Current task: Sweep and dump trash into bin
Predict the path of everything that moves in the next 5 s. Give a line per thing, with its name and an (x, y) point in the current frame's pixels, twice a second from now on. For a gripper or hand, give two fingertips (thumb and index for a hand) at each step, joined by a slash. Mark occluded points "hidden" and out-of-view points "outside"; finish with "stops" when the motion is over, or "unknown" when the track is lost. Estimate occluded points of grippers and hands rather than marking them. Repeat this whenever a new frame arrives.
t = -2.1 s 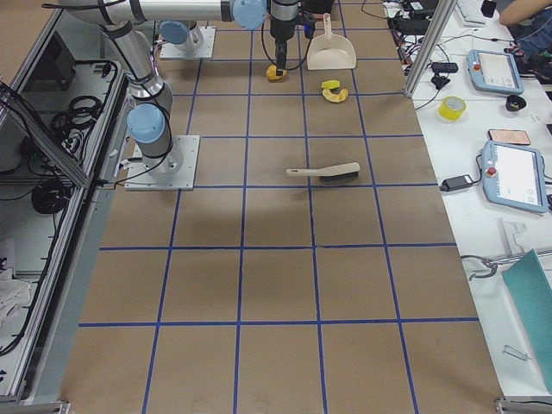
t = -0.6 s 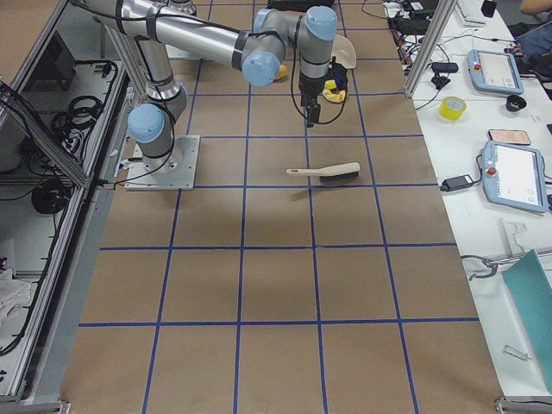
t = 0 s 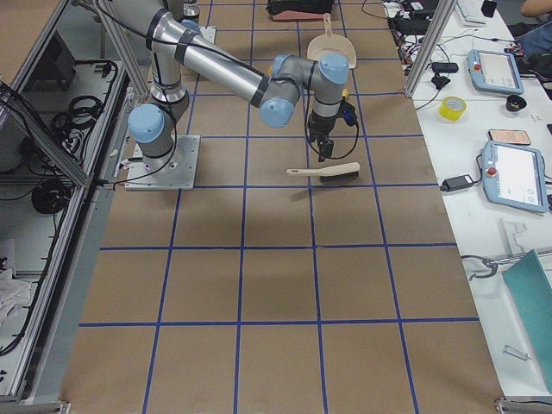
beige hand brush with black bristles: (329, 172) (329, 172) (329, 171) (330, 168) (332, 165) (332, 151) (329, 130) (327, 109) (328, 103) (329, 97) (330, 91)
robot's left gripper: outside/(313, 4) (329, 14)/(314, 17) (334, 18)/(318, 22) (334, 26)/(317, 29) (333, 34)/(316, 37) (332, 41)/(318, 43) (328, 46)/(323, 47) stops
robot's right gripper: (312, 143)/(320, 161) (304, 158)/(313, 175) (301, 167)/(308, 183) (300, 174)/(303, 181) (301, 172)/(303, 177) (307, 154)/(308, 160) (305, 123)/(306, 128) (302, 107)/(302, 112) (301, 101)/(301, 105) (302, 94)/(302, 98) (307, 84)/(307, 88)

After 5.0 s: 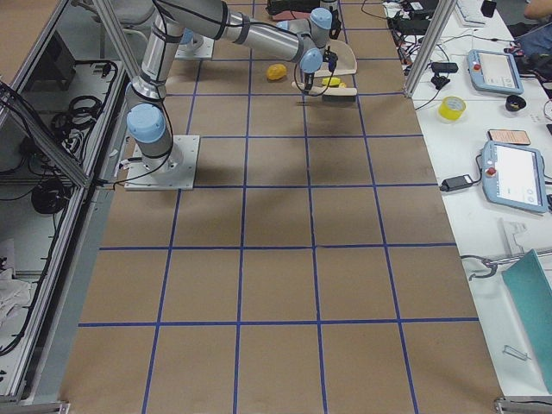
beige hand brush with black bristles: (330, 91) (329, 79) (328, 67) (327, 58) (328, 64) (315, 76) (302, 80) (291, 76) (279, 72) (272, 66) (271, 57)
beige dustpan: (333, 56) (333, 56) (332, 56) (332, 56) (332, 55) (325, 50) (316, 48) (304, 49) (293, 49) (285, 50) (285, 50)
yellow sponge: (331, 81) (336, 70) (341, 59) (344, 50) (343, 51) (337, 47) (328, 44) (316, 46) (304, 47) (297, 47) (297, 47)
curved yellow-orange food piece: (336, 87) (338, 77) (340, 67) (341, 58) (339, 57) (333, 54) (324, 53) (313, 54) (301, 55) (294, 56) (295, 56)
robot's left gripper: (325, 48)/(323, 49) (325, 48)/(323, 49) (325, 48)/(324, 48) (326, 47)/(324, 47) (326, 46)/(324, 46) (319, 39)/(317, 40) (305, 36)/(303, 36) (289, 37)/(288, 38) (282, 41)/(280, 41) stops
robot's right gripper: (307, 84)/(307, 88) (306, 67)/(305, 71) (303, 54)/(301, 57) (302, 53)/(301, 57) (303, 66)/(302, 69) (285, 75)/(285, 78) (270, 73)/(269, 76) (258, 72)/(256, 75) (250, 66)/(248, 69) (254, 55)/(252, 58) (257, 40)/(255, 44)

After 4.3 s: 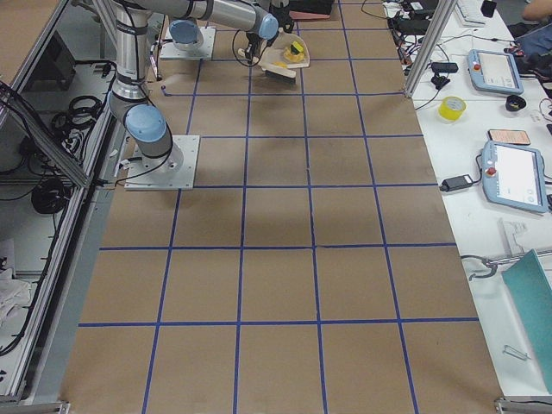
beige hand brush with black bristles: (273, 69) (272, 61) (271, 52) (270, 44) (276, 51) (282, 60) (295, 74) (315, 96) (335, 117) (339, 145) (341, 166)
beige dustpan: (285, 50) (285, 50) (285, 49) (285, 49) (289, 47) (293, 45) (295, 44) hidden hidden hidden hidden
round orange-yellow lump: (279, 68) (280, 64) (281, 61) (282, 57) (285, 55) (287, 53) (289, 52) hidden hidden hidden hidden
robot's left gripper: (281, 42)/(279, 42) (282, 41)/(280, 41) (283, 41)/(281, 41) (283, 41)/(281, 41) (283, 40)/(281, 41) (286, 39)/(284, 39) (291, 34)/(289, 34) outside outside outside outside
robot's right gripper: (252, 60)/(250, 63) (257, 45)/(254, 48) (255, 36)/(252, 40) (248, 29)/(245, 33) (249, 37)/(246, 40) (256, 47)/(253, 50) (270, 61)/(268, 64) (292, 80)/(291, 84) (307, 118)/(307, 123) (310, 152)/(310, 157) (313, 166)/(314, 171)

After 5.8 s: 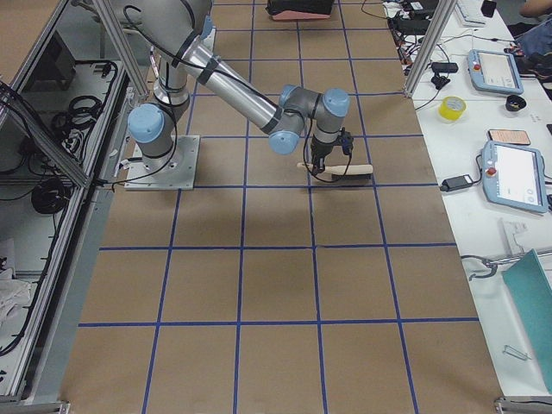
beige dustpan: hidden hidden (310, 2) (319, 10) (329, 21) (336, 31) (334, 40) (332, 46) (330, 50) (328, 54) (327, 54)
robot's left gripper: outside outside outside outside (322, 9)/(320, 10) (328, 24)/(326, 24) (328, 32)/(326, 32) (327, 37)/(325, 38) (325, 40)/(324, 41) (324, 44)/(322, 44) (326, 46)/(316, 47)
robot's right gripper: (313, 169)/(313, 175) (313, 166)/(314, 177) (313, 163)/(314, 178) (308, 144)/(309, 163) (303, 111)/(300, 130) (295, 75)/(292, 93) (288, 63)/(286, 81) stops

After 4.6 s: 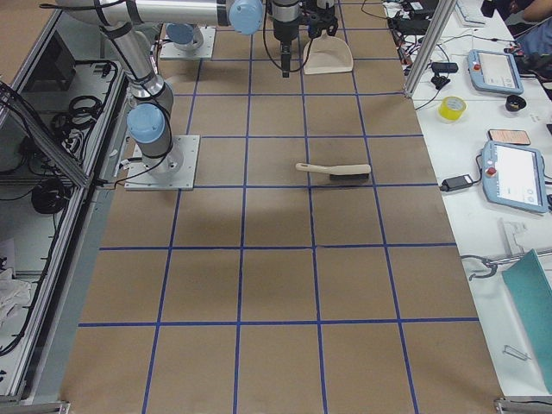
robot's left gripper: (323, 45)/(322, 45) (326, 45)/(315, 47) (327, 44)/(315, 45) (327, 43)/(315, 45) (328, 41)/(315, 44) (331, 38)/(314, 41) (330, 30)/(313, 34) (324, 17)/(309, 23) (313, 5)/(301, 13) outside/(296, 5) outside/(295, 3)

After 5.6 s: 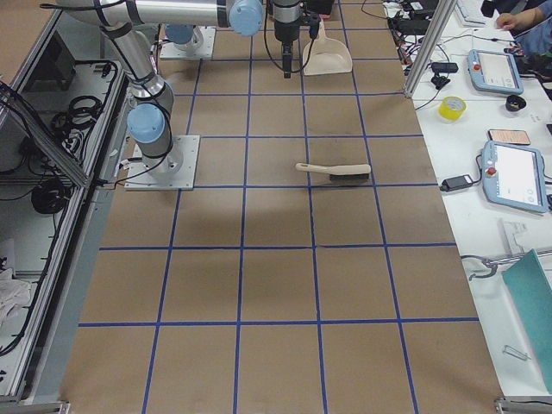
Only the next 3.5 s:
human hand on the right: outside (507, 126)/(505, 132) (498, 128)/(500, 137) (490, 130)/(496, 141) stops

